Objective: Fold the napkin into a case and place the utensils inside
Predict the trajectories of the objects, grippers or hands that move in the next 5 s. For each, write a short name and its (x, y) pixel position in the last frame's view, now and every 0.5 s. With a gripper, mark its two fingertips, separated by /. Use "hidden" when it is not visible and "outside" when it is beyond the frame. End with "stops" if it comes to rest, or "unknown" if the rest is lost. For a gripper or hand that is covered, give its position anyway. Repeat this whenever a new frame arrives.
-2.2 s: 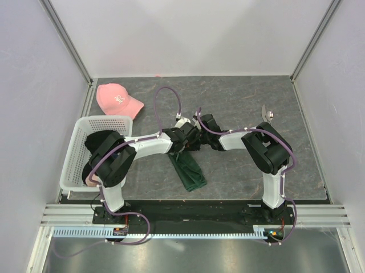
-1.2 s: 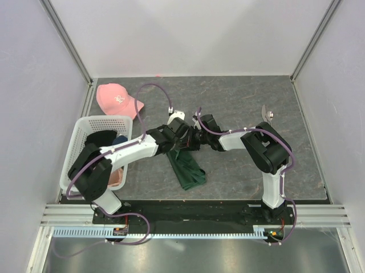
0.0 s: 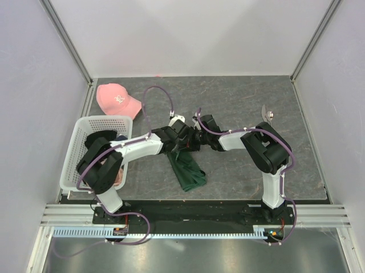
robot's left gripper: (169, 146)/(169, 146) (170, 149)/(170, 149) (170, 152)/(170, 152) (166, 151)/(166, 151) (167, 152)/(167, 152) stops
robot's right gripper: (177, 149)/(177, 149) (173, 150)/(173, 150) (170, 152)/(170, 152) (167, 151)/(167, 151) (170, 153)/(175, 153) (174, 152)/(179, 152) (172, 155)/(177, 156) (174, 151)/(178, 151) (170, 151)/(170, 151) (169, 152)/(169, 152) (173, 152)/(173, 152)

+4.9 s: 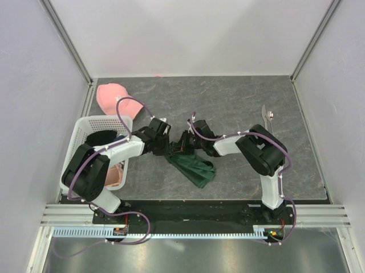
robot's left gripper: (170, 153)/(170, 153) (169, 153)/(169, 153) (171, 153)/(171, 153) (170, 154)/(170, 154) (170, 153)/(170, 153) (174, 148)/(174, 148) (169, 143)/(176, 142) (168, 167)/(174, 166) (175, 177)/(181, 175) (177, 177)/(179, 176) (179, 177)/(180, 177)
robot's right gripper: (172, 152)/(172, 152) (177, 151)/(177, 151) (167, 150)/(167, 150) (169, 148)/(171, 150) (176, 149)/(176, 149) (174, 153)/(174, 153) (179, 152)/(180, 152) (188, 163)/(195, 160) (188, 172)/(194, 169) (185, 175)/(192, 171) (185, 177)/(192, 172)

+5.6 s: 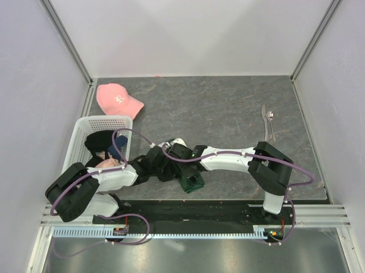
robot's left gripper: (180, 177)/(180, 177) (181, 177)/(181, 177) (182, 179)/(182, 179) (176, 176)/(178, 176) (176, 154)/(177, 154) (177, 154)/(177, 154) (175, 151)/(176, 150) (152, 138)/(156, 137) (136, 146)/(140, 143) (135, 147)/(139, 145) (130, 150)/(134, 147)
robot's right gripper: (189, 172)/(189, 172) (189, 174)/(189, 174) (182, 174)/(182, 174) (184, 177)/(184, 177) (184, 176)/(185, 175) (180, 175)/(186, 172) (183, 178)/(188, 176) (171, 161)/(181, 157) (175, 165)/(183, 162) (174, 168)/(181, 164) (179, 164)/(180, 164)

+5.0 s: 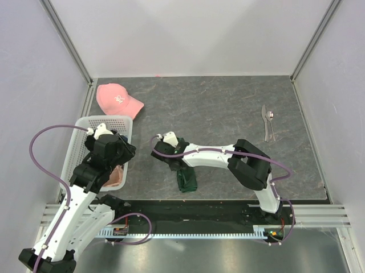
dark green napkin: (184, 166) (180, 168) (180, 165) (190, 161) (197, 157) (201, 157) (203, 157) (203, 156) stops
robot's left gripper: (130, 150)/(134, 147) (134, 151)/(137, 149) (149, 151)/(151, 150) (167, 152)/(170, 151) (182, 140)/(184, 139) (195, 140)/(198, 140) (203, 139)/(206, 139) (197, 136)/(199, 136) (198, 134)/(200, 134) (203, 135)/(205, 135) (196, 129)/(204, 128)
robot's right gripper: (179, 164)/(180, 164) (172, 164)/(172, 164) (180, 164)/(180, 164) (188, 156)/(188, 156) (195, 152)/(195, 152) (204, 152)/(205, 154) (212, 144)/(219, 146) (211, 173)/(213, 173) (214, 167)/(216, 167) (207, 176)/(209, 176) (214, 146)/(223, 149)

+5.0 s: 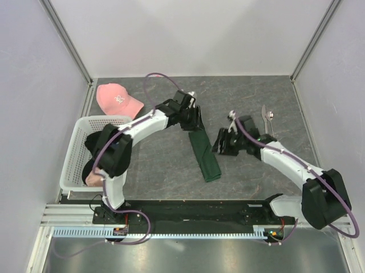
silver knife: (265, 122) (265, 122) (264, 122) (260, 123) (247, 133) (240, 140) (240, 142) (240, 142) (239, 142) (238, 143) (230, 149)
silver spoon: (271, 123) (271, 123) (272, 124) (273, 124) (273, 124) hidden (273, 124) (273, 124) (269, 125) (243, 134) (230, 141)
robot's left gripper: (197, 130)/(204, 129) (198, 149)/(204, 150) (199, 158)/(205, 160) (204, 156)/(210, 158) (227, 147)/(236, 149) (229, 143)/(238, 146) (229, 139)/(238, 142) (224, 149)/(232, 152) (224, 149)/(233, 153) (229, 144)/(239, 148) (225, 153)/(227, 154)
robot's right gripper: (211, 151)/(219, 153) (252, 113)/(263, 117) (262, 120)/(272, 123) (262, 123)/(262, 123) (247, 135)/(247, 135) (241, 142)/(241, 142) (258, 120)/(266, 124) (270, 123)/(279, 125) (272, 125)/(272, 125) (242, 135)/(242, 135) (228, 145)/(228, 145)

